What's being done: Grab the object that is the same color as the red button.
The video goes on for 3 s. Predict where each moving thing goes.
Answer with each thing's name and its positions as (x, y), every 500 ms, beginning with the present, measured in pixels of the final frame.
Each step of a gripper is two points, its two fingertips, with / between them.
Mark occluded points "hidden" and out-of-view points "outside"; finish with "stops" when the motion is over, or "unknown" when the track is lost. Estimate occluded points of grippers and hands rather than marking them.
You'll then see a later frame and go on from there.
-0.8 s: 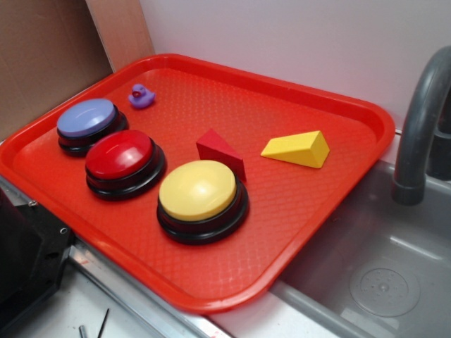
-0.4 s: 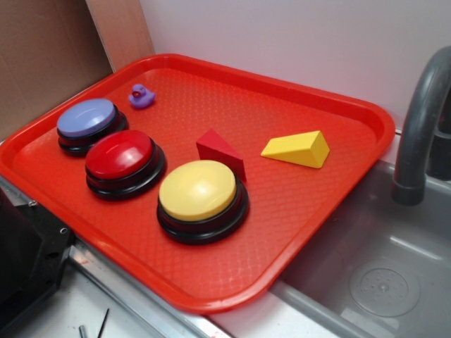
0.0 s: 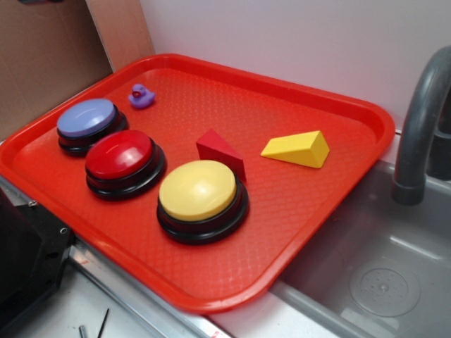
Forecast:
red wedge block: (221, 155) (221, 155) (221, 155) (221, 155) (221, 155) (216, 146) (203, 100)
yellow wedge block: (300, 149) (300, 149) (300, 149) (300, 149) (307, 149) (310, 149) (311, 149)
robot's right gripper: outside/(44, 8) (78, 60)/(145, 42) (143, 105)/(205, 89) (177, 145)/(235, 131) (192, 170)/(248, 157) (202, 171)/(243, 161) (192, 122)/(224, 116)

